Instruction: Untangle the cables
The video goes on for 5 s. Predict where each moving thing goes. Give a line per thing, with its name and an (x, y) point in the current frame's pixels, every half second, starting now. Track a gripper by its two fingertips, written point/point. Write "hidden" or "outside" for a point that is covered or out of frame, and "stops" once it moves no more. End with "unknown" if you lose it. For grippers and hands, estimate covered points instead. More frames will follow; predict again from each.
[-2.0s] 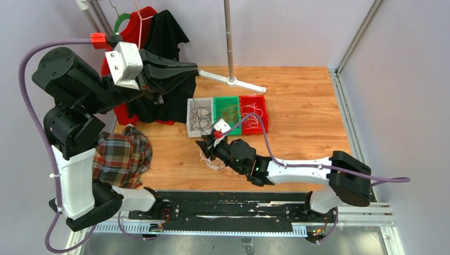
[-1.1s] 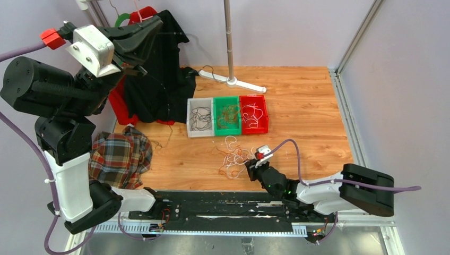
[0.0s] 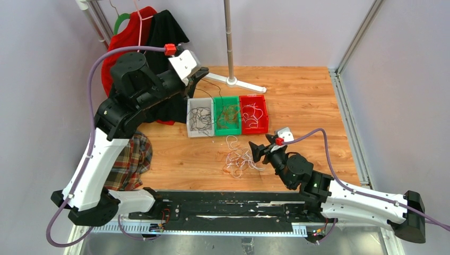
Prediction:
black cable: (210, 108) (210, 109) (210, 109) (206, 110) (205, 115) (202, 119) stops
robot's left gripper: (209, 70)/(209, 70) (217, 70)/(217, 70) (214, 61)/(214, 61) (208, 65)/(208, 65) (204, 75)/(204, 75) (201, 85)/(201, 85) (200, 95)/(200, 95) (202, 107)/(202, 107) (204, 115)/(205, 119) (203, 104)/(205, 118) (188, 92)/(195, 103)
robot's right gripper: (250, 140)/(265, 134) (249, 140)/(263, 133) (250, 140)/(263, 133) (254, 139)/(268, 134) (255, 141)/(268, 136) (256, 141)/(269, 136) (259, 140)/(272, 135) stops

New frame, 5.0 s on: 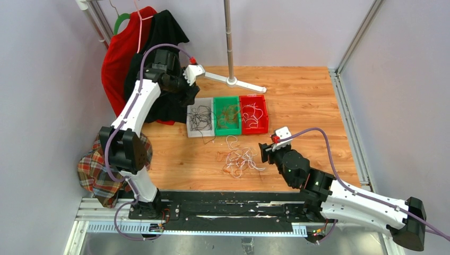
robot's left gripper: (188, 92)/(195, 103) (190, 112)/(193, 116) (201, 112)/(201, 112) (200, 112)/(201, 113) (200, 100)/(206, 111) (216, 117)/(221, 124) (208, 127)/(213, 136) (199, 146)/(196, 157) (204, 143)/(198, 152) (204, 141)/(202, 144) (202, 130)/(202, 130)

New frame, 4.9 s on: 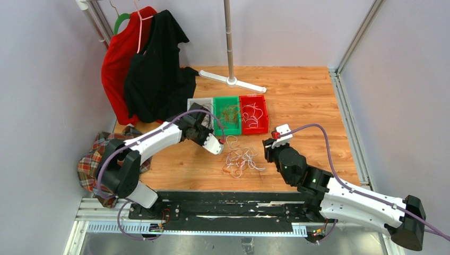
robot's left gripper: (203, 134)/(203, 134) (201, 127)/(201, 127) (202, 115)/(200, 129) (197, 114)/(195, 131) (179, 97)/(185, 110) (188, 104)/(189, 106) (202, 112)/(202, 112) (199, 115)/(199, 115) (195, 104)/(203, 114) (198, 104)/(209, 118) (170, 102)/(187, 115)
robot's right gripper: (264, 140)/(269, 138) (265, 139)/(270, 138) (266, 138)/(270, 137) (266, 138)/(271, 137) (266, 138)/(270, 137) (266, 139)/(270, 138) (268, 137)/(270, 137) (269, 138)/(272, 137) (270, 138)/(272, 137) (262, 142)/(270, 139) (245, 160)/(250, 158)

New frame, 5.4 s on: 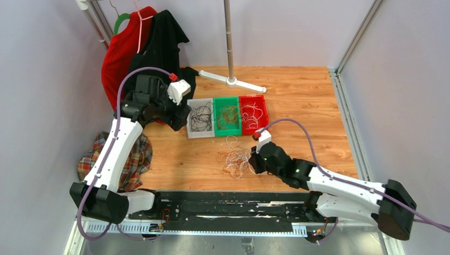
long white cable: (240, 155) (242, 150) (229, 146) (218, 144) (216, 150) (215, 149) (213, 151) (213, 147) (213, 136) (209, 123) (196, 97)
short white cable: (237, 163) (240, 160) (232, 159) (223, 161) (221, 164) (218, 165) (217, 165) (217, 163) (216, 162) (212, 169) (212, 168)
robot's left gripper: (172, 108)/(187, 122) (184, 118)/(194, 136) (202, 122)/(208, 140) (205, 127)/(206, 143) (204, 125)/(202, 145) (204, 138)/(204, 139) (201, 132)/(201, 132) (201, 125)/(201, 125) (202, 113)/(202, 113) (195, 86)/(195, 86) (175, 51)/(175, 51)
robot's right gripper: (249, 160)/(250, 160) (244, 142)/(244, 141) (219, 131)/(219, 130) (210, 135)/(211, 134) (206, 139)/(207, 139) (203, 144)/(203, 144) (214, 143)/(221, 134) (213, 140)/(221, 129) (205, 137)/(208, 133) (221, 152)/(225, 148) (220, 148)/(226, 143)

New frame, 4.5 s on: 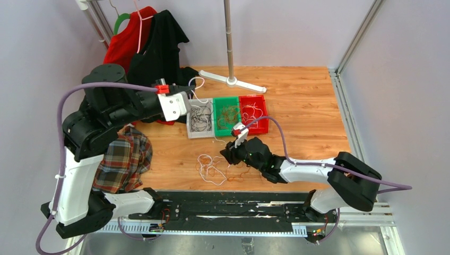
long white cable: (210, 124) (197, 98) (180, 85) (164, 88) (152, 81) (181, 86) (213, 92) (246, 98) (260, 88) stops
robot's left gripper: (196, 88)/(196, 88) (176, 52)/(176, 52) (157, 33)/(157, 33) (120, 4)/(120, 4) outside outside (189, 20)/(189, 20) (259, 39)/(259, 39) (271, 18)/(271, 18) (275, 20)/(275, 20) (271, 14)/(271, 14)
robot's right gripper: (220, 151)/(224, 148) (220, 148)/(226, 144) (212, 147)/(221, 142) (221, 150)/(224, 148) (242, 157)/(242, 157) (247, 143)/(256, 142) (230, 127)/(241, 123) (249, 106)/(258, 106) (263, 104)/(270, 105) (270, 100)/(277, 103) (272, 102)/(279, 104)

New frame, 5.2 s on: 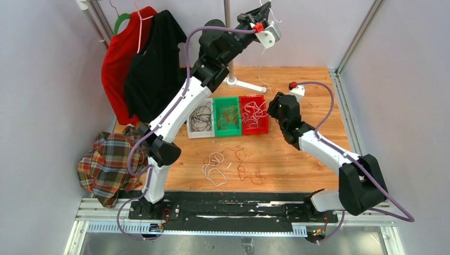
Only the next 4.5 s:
long white cable: (259, 88) (256, 96) (253, 110) (253, 116) stops
robot's left gripper: (270, 4)/(270, 4) (270, 37)/(270, 37) (262, 68)/(262, 68) (261, 95)/(261, 95) (260, 106)/(260, 106) (254, 95)/(254, 112) (218, 98)/(221, 120) (205, 157)/(208, 172) (208, 160)/(211, 167) (199, 144)/(199, 144)
robot's right gripper: (271, 103)/(277, 104) (274, 104)/(279, 106) (279, 109)/(283, 110) (292, 114)/(295, 116) (296, 116)/(299, 119) (292, 112)/(297, 115) (275, 115)/(286, 117) (246, 135)/(256, 133) (244, 146)/(250, 145) (258, 146)/(258, 146)

